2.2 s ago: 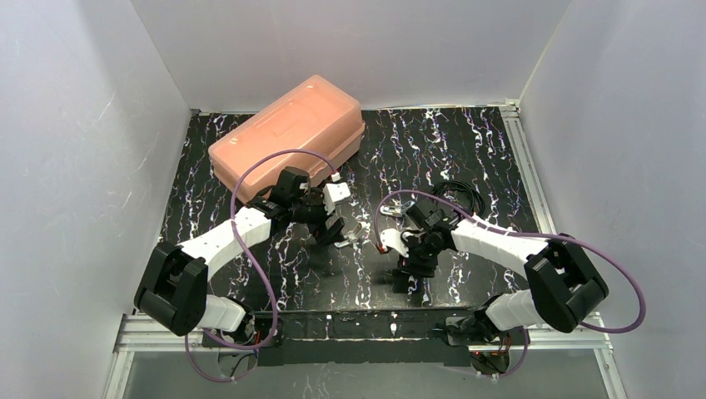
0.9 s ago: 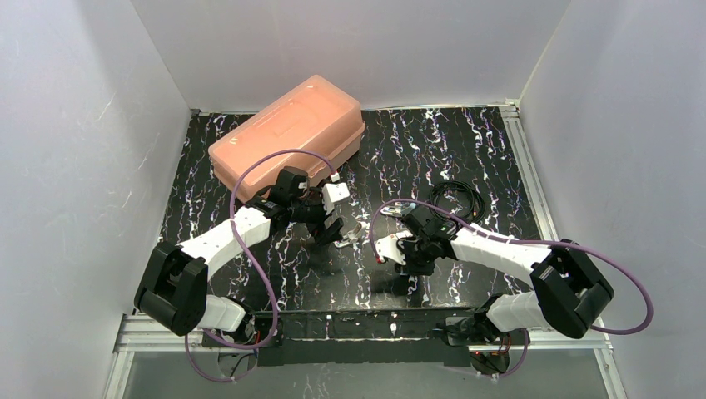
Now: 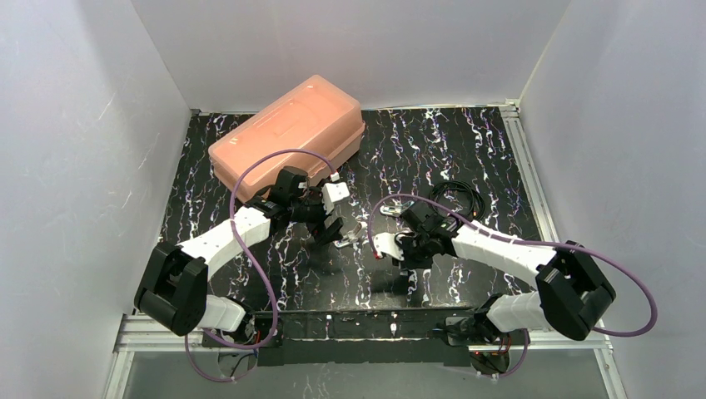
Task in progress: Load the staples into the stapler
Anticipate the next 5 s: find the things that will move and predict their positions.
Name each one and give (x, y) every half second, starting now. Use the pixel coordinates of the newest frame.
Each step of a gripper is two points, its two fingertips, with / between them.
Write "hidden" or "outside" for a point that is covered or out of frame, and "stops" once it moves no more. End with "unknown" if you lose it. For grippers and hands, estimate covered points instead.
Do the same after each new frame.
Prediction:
strip of staples: hidden hidden hidden (371, 217) (371, 217) (372, 215) (372, 215) (368, 222) (352, 229) (342, 235) (341, 240)
robot's left gripper: (334, 209)/(341, 236) (345, 206)/(349, 230) (362, 194)/(362, 214) (370, 202)/(369, 218) (372, 204)/(371, 218) (372, 208)/(372, 217) (373, 210)/(372, 214) (367, 216)/(367, 220) (340, 233)/(341, 237) (340, 226)/(342, 230) (340, 233)/(342, 236)
robot's right gripper: (409, 267)/(409, 264) (391, 238)/(391, 235) (376, 216)/(376, 213) (374, 217)/(374, 215) (374, 216)/(374, 213) (374, 215)/(375, 213) (374, 214)/(375, 212) (377, 216)/(381, 201) (375, 211)/(380, 195) (379, 219)/(383, 204) (388, 217)/(394, 202)

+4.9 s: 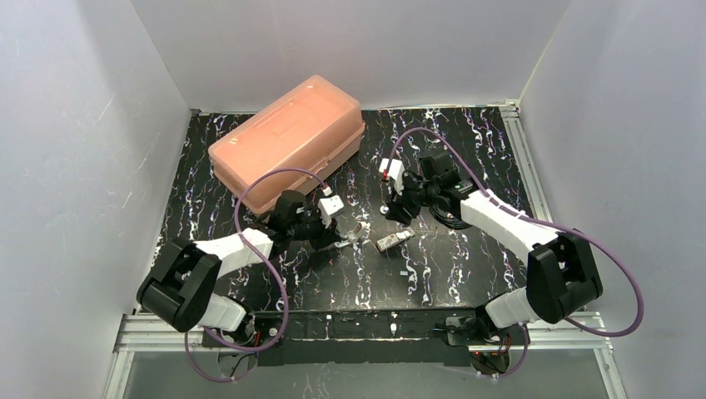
robot's right gripper: (386, 216)/(391, 201) (391, 215)/(396, 200) (391, 216)/(397, 201) (392, 215)/(398, 201) (393, 215)/(398, 200) (393, 217)/(399, 202) (393, 217)/(399, 203) (392, 219)/(398, 204) (380, 217)/(384, 200) (365, 237)/(363, 216) (358, 236)/(357, 227)

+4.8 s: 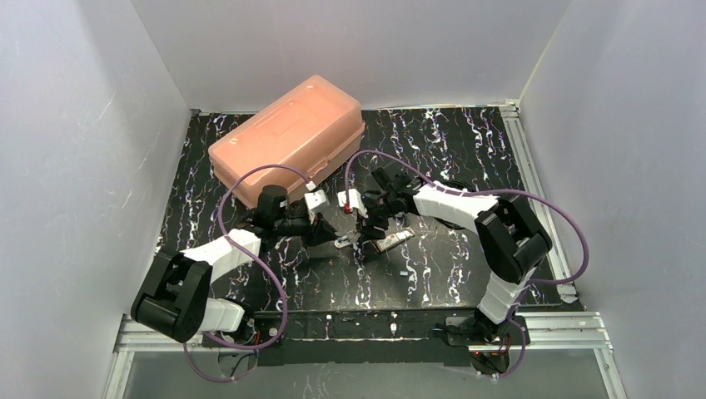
small white stapler: (350, 238) (350, 240) (354, 250) (358, 258) stops
robot's left gripper: (336, 232)/(337, 235) (337, 233)/(338, 236) (339, 234)/(340, 238) (344, 237)/(344, 241) (354, 248)/(354, 252) stops
robot's right gripper: (361, 239)/(358, 222) (358, 236)/(357, 229) (365, 250)/(365, 244) (367, 258)/(368, 242) (378, 243)/(380, 222) (387, 231)/(391, 212) stops

